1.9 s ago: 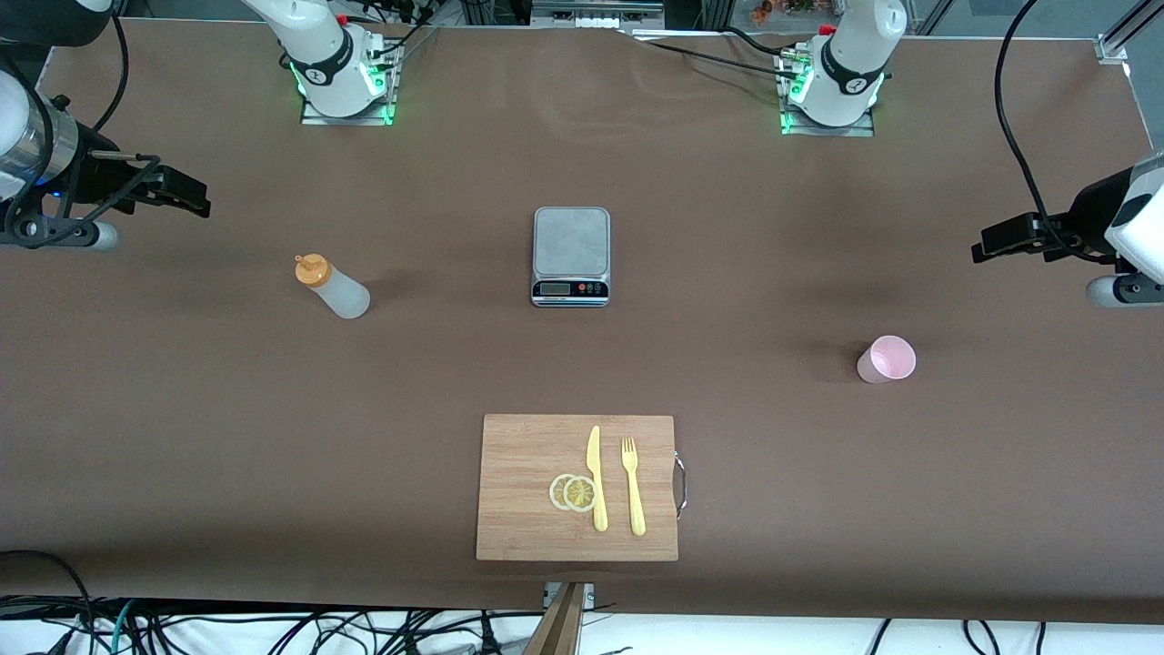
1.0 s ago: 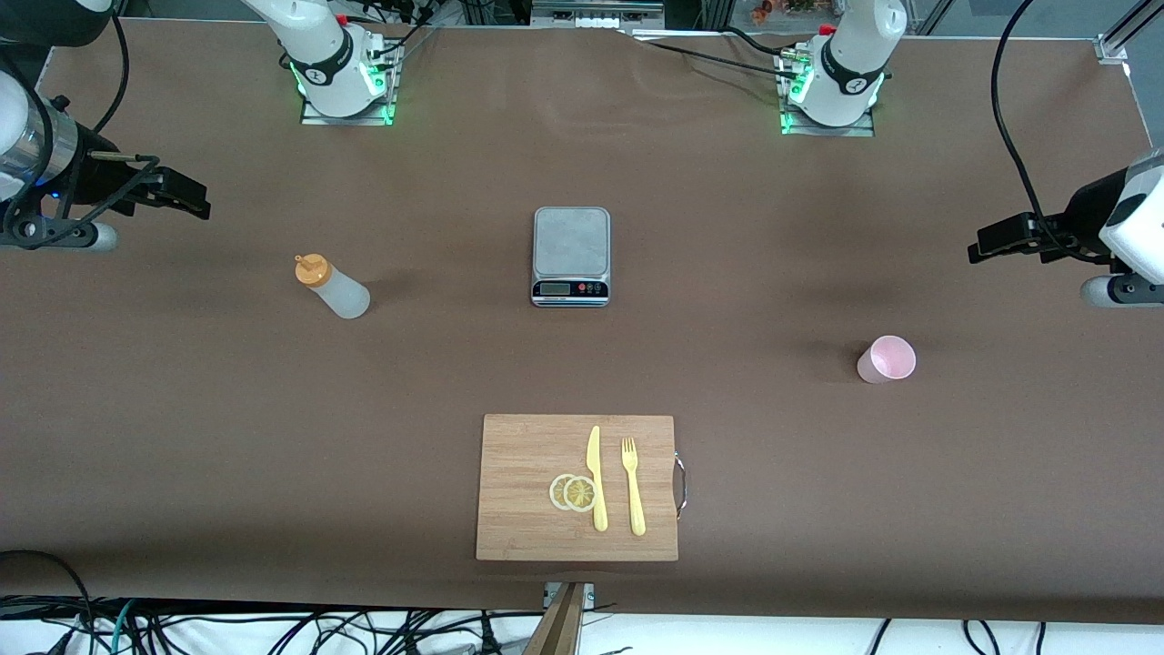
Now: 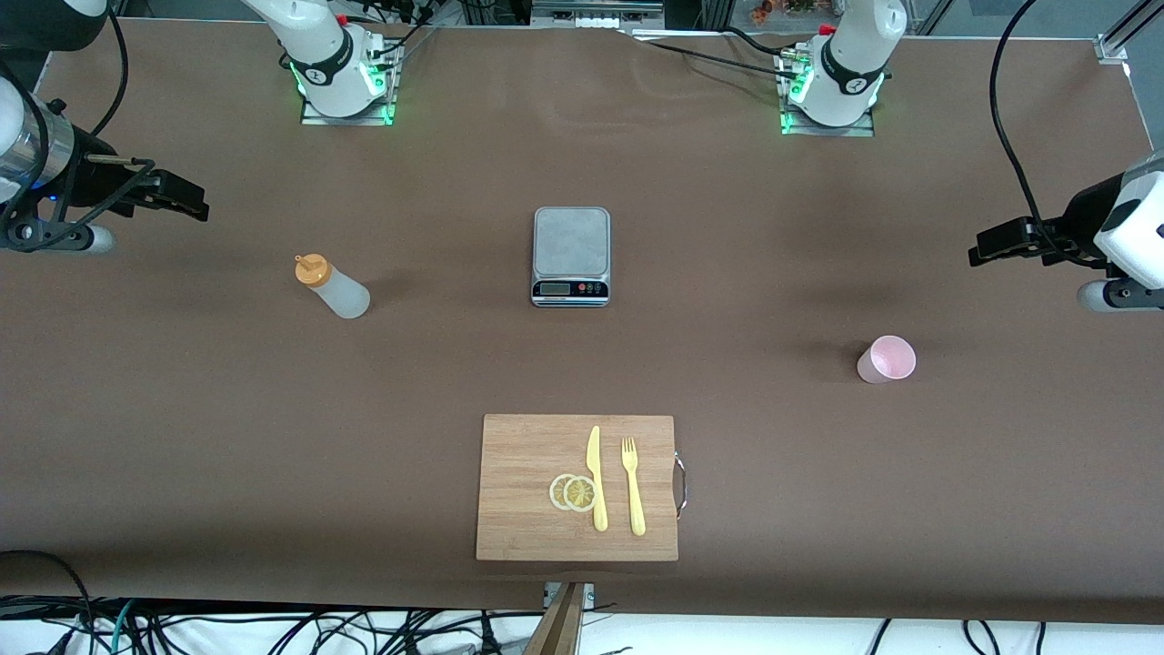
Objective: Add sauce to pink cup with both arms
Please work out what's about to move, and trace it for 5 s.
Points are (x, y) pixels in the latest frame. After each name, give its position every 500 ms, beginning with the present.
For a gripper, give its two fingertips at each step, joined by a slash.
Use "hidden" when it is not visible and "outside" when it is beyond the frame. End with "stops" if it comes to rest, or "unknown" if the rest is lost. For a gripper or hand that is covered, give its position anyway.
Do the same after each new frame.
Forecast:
pink cup: (886, 358) (886, 358) (886, 358) (886, 358) (886, 358) (886, 357) (884, 355) (815, 350) (714, 315) (621, 265) (580, 242)
robot's left gripper: (973, 258)/(1040, 257) (966, 263)/(1032, 262) (935, 303)/(994, 302) (904, 347)/(958, 350) (897, 348)/(945, 352) (896, 351)/(927, 354) (904, 353)/(906, 353) (847, 357)/(848, 357) (725, 315)/(727, 315) (642, 259)/(643, 259) (592, 232)/(594, 232)
robot's right gripper: (134, 211)/(202, 215) (137, 213)/(205, 217) (138, 214)/(205, 217) (131, 213)/(198, 217) (127, 220)/(195, 225) (124, 234)/(192, 239) (118, 234)/(187, 240) stops

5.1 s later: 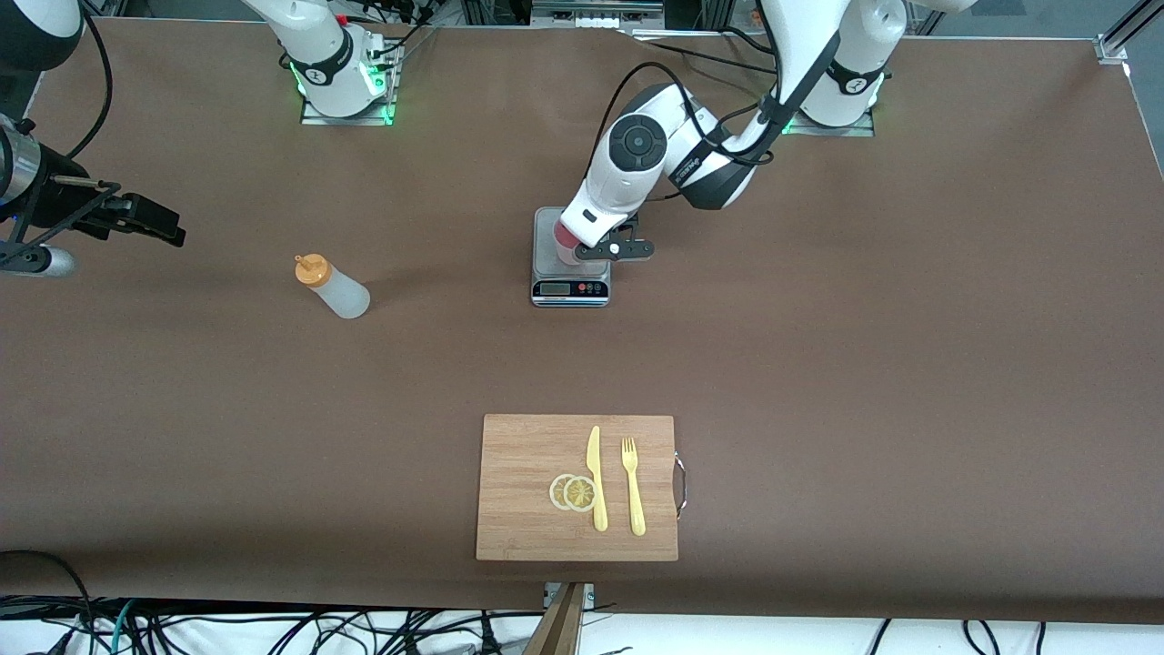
robot's left gripper: (590, 232)/(592, 232) (578, 233)/(600, 233) (579, 243)/(632, 238) (703, 297)/(762, 292) (835, 310)/(897, 305) (926, 269)/(991, 264) (967, 254)/(1035, 256) stops
robot's right gripper: (110, 233)/(179, 240) (110, 233)/(179, 240) (107, 233)/(175, 240) (106, 233)/(175, 240) (107, 233)/(175, 240) (120, 236)/(188, 242) (150, 253)/(213, 237) (163, 263)/(206, 224) (202, 278)/(215, 226) (252, 298)/(246, 246) (300, 316)/(292, 267)

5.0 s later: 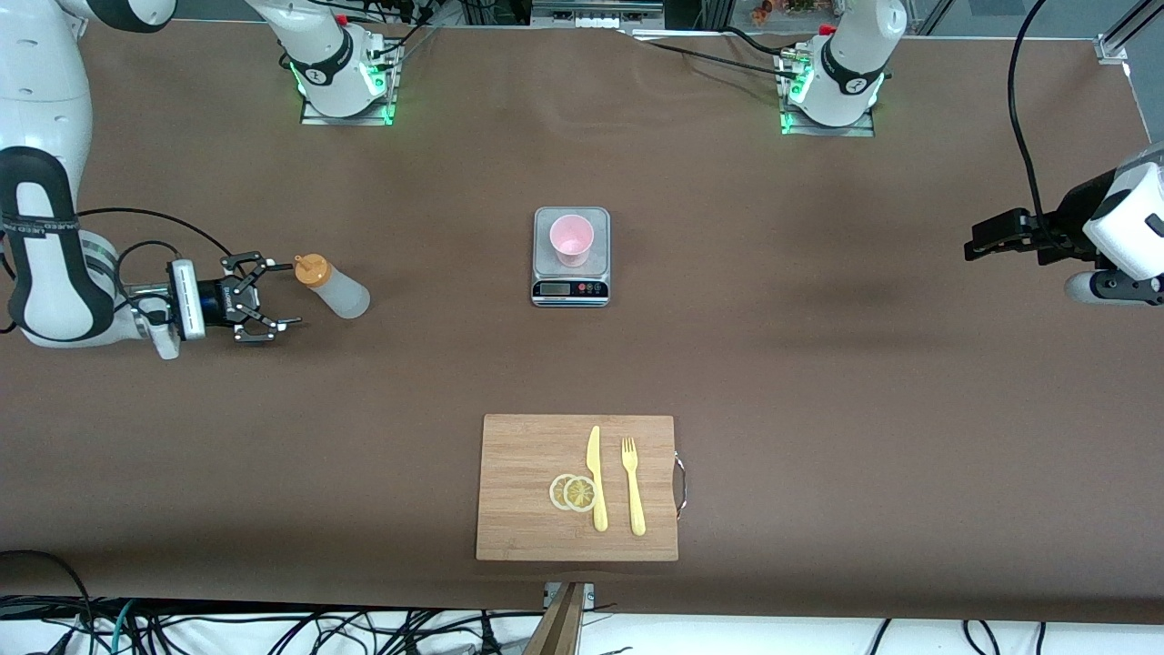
sauce bottle with orange cap: (335, 287) (335, 288) (337, 291) (365, 292) (393, 293) (434, 279) (467, 261) (488, 246) (498, 232) (496, 218) (494, 219)
robot's right gripper: (301, 316)/(293, 267) (335, 308)/(324, 262) (348, 298)/(342, 273) (364, 299)/(358, 280) (404, 310)/(398, 290) (439, 293)/(433, 274) (482, 270)/(480, 250) (490, 260)/(490, 241) (498, 248)/(498, 230) (498, 233)/(498, 216) (495, 235)/(496, 218)

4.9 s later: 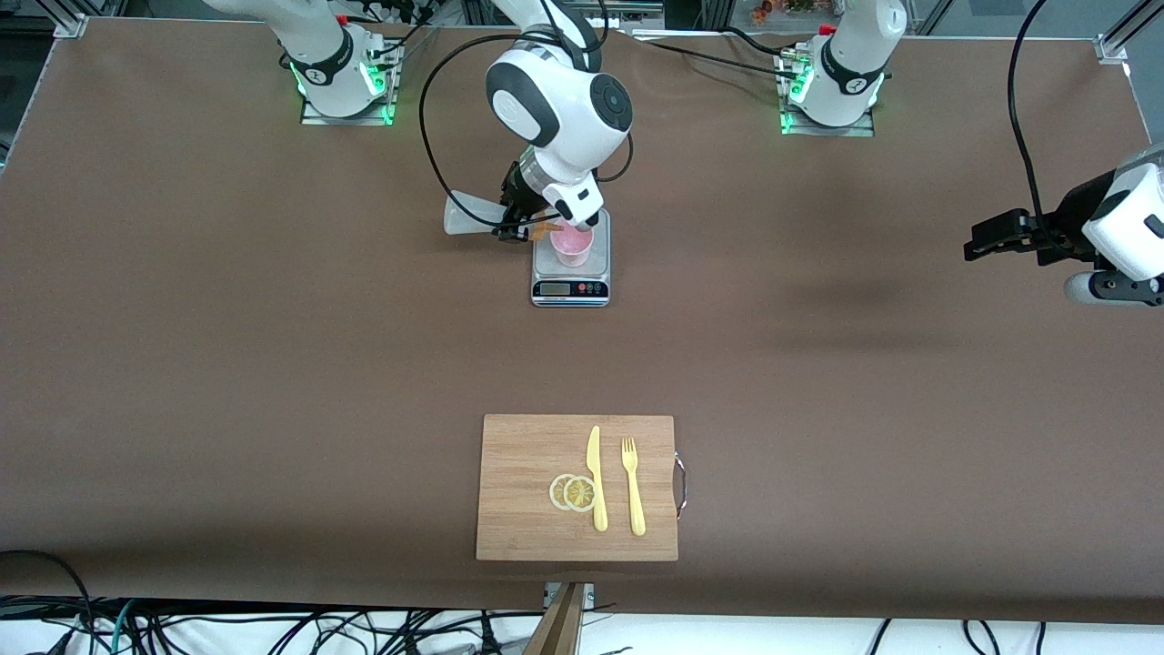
sauce bottle with orange cap: (495, 218) (494, 223) (493, 227) (506, 230) (500, 231) (483, 236) (449, 251) (407, 258) (368, 264) (341, 275) (320, 290)
robot's right gripper: (496, 235)/(496, 218) (494, 237)/(495, 220) (491, 244)/(494, 227) (512, 243)/(514, 226) (505, 244)/(508, 228) (494, 245)/(496, 227) (449, 268)/(449, 248) (410, 273)/(408, 253) (385, 271)/(380, 253) (352, 278)/(345, 261) (332, 293)/(326, 275)

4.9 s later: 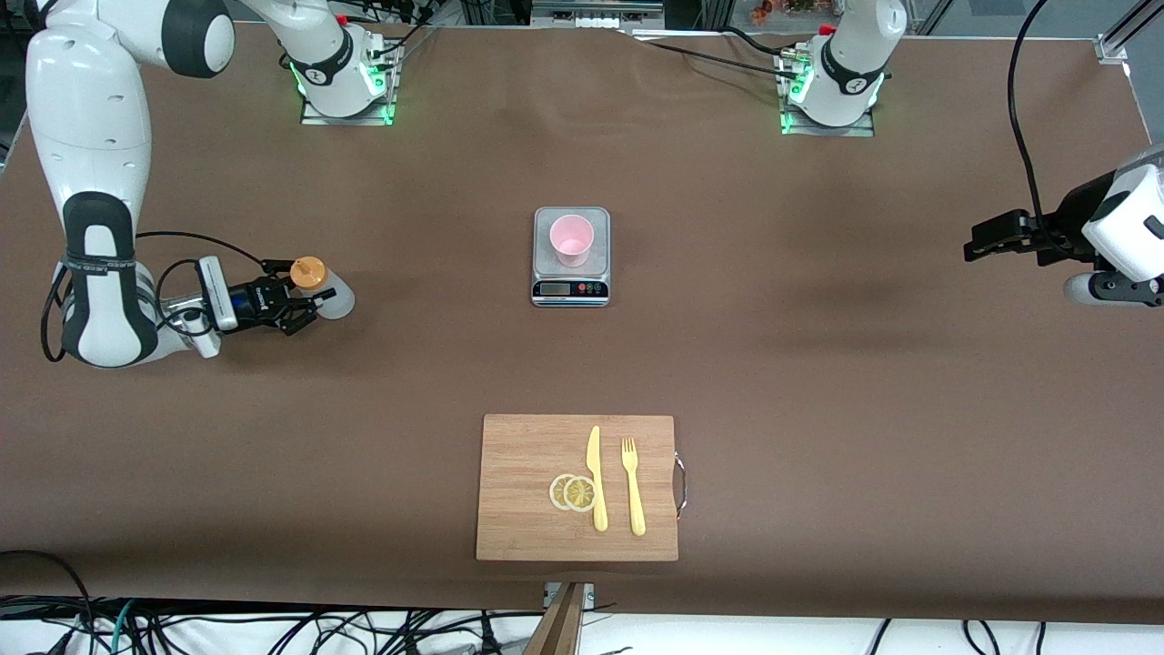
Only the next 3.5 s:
robot's right gripper: (336, 289)/(330, 272) (324, 306)/(313, 267) (291, 314)/(281, 271) (260, 317)/(250, 272) (213, 292)/(205, 244) (175, 267)/(179, 222) (130, 248)/(172, 215) (122, 213)/(191, 208)

